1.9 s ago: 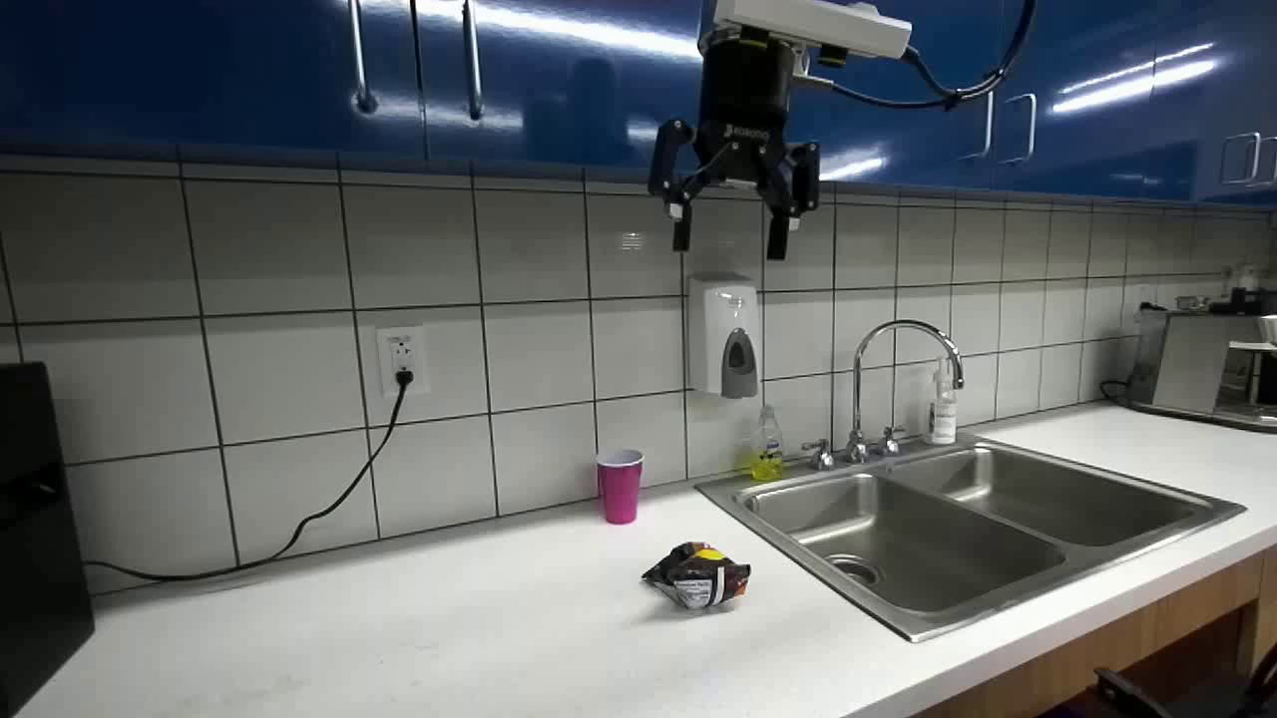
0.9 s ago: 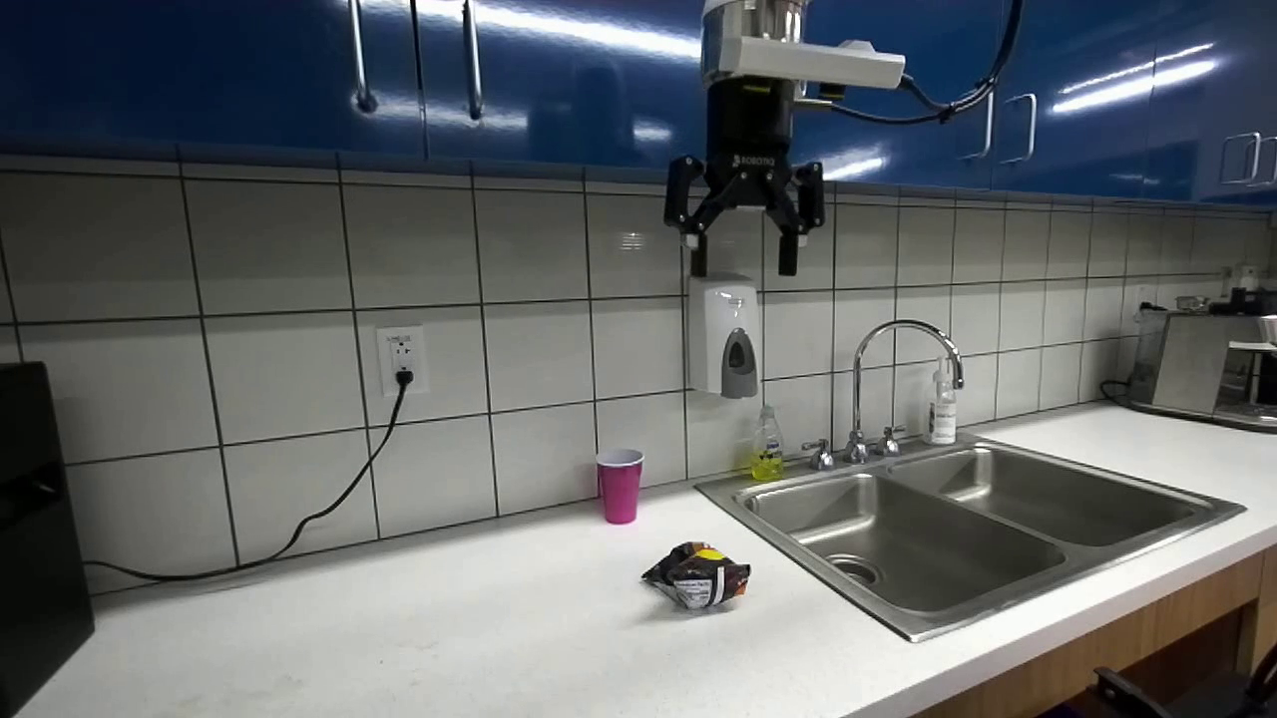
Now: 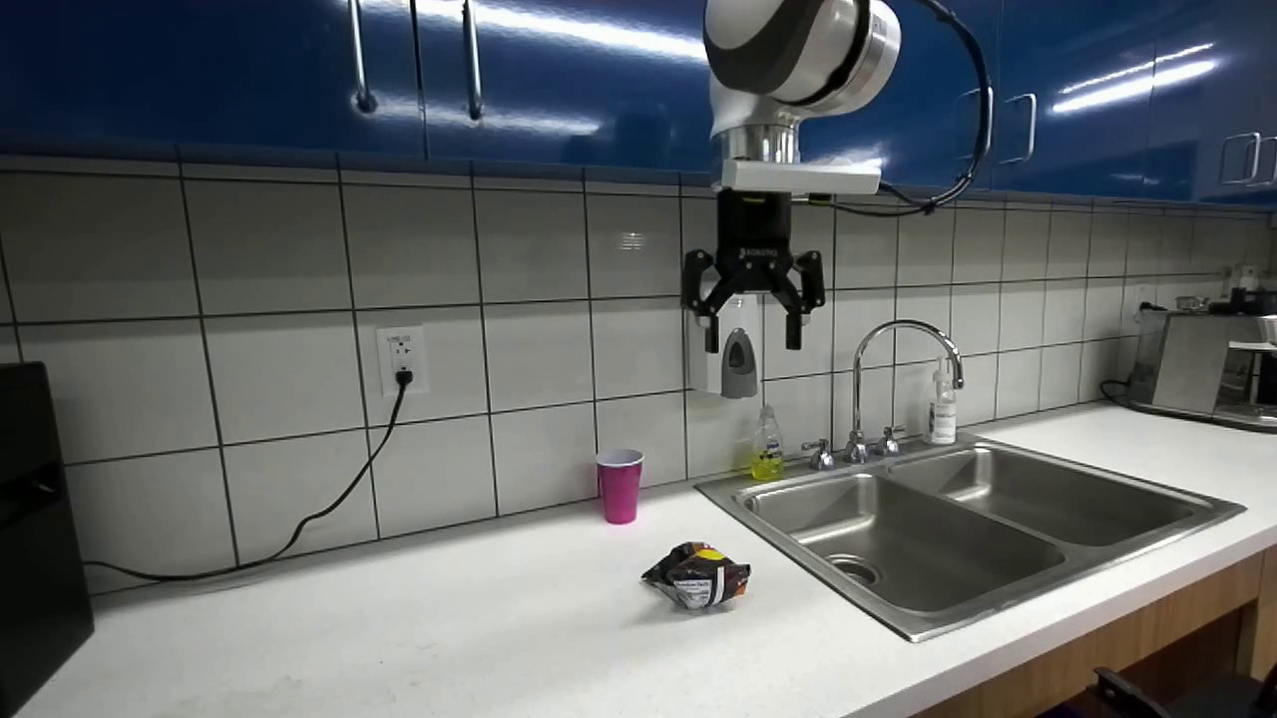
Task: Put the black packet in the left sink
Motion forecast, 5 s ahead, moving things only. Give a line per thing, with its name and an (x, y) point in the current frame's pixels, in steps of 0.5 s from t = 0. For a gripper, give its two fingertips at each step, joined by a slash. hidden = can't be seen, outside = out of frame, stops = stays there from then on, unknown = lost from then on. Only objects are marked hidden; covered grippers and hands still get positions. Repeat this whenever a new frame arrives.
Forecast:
gripper: (788, 347)/(716, 351) (810, 391)/(737, 400) (792, 449)/(722, 458) (762, 488)/(695, 498) (736, 492)/(673, 503) (725, 493)/(665, 502) (727, 498)/(670, 506) (739, 516)/(682, 527) (739, 529)/(682, 541) (735, 540)/(678, 552) (733, 548)/(678, 560)

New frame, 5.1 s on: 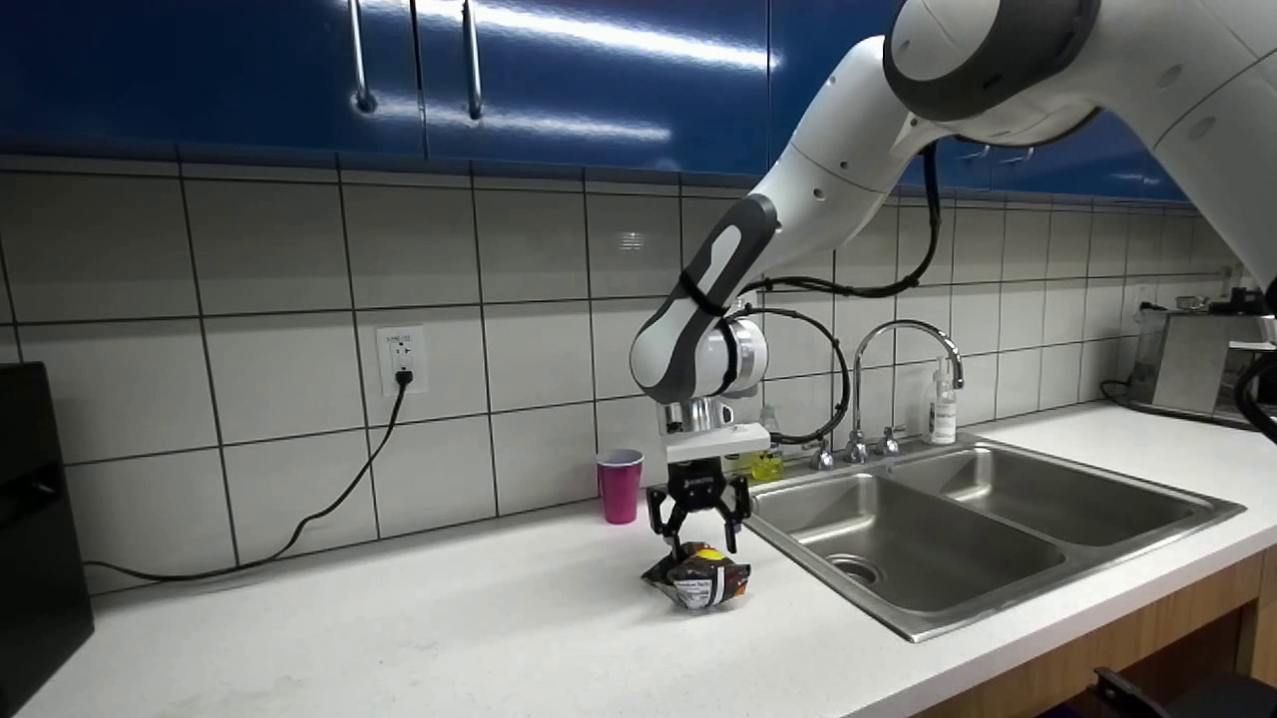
black snack packet: (696, 576) (700, 576) (702, 578) (687, 560) (698, 532) (710, 503) (722, 475) (765, 488) (808, 501) (849, 515) (860, 550)
gripper: (731, 550)/(680, 561) (712, 557)/(695, 561) (702, 558)/(702, 558) (689, 541)/(689, 541) (662, 499)/(661, 499) (671, 480)/(670, 480) (722, 457)/(722, 457) (780, 454)/(780, 454) (825, 465)/(824, 465) (853, 498)/(852, 498) (865, 534)/(865, 534)

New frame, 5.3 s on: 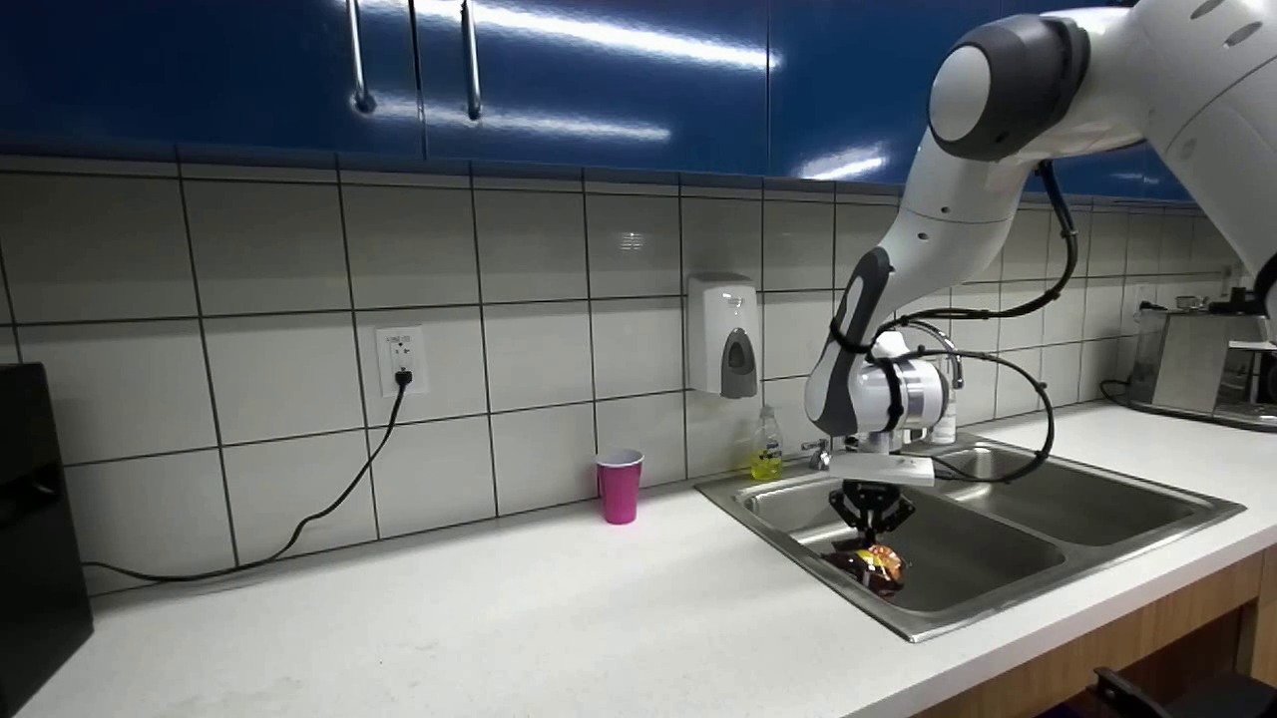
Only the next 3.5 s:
black snack packet: (866, 568) (876, 591) (881, 602) stops
gripper: (871, 551)/(870, 551) (880, 576)/(879, 576) (885, 590)/(884, 590) (888, 584)/(866, 581) (872, 539)/(821, 533) (859, 523)/(805, 518) (847, 510)/(793, 510) (874, 505)/(818, 509)

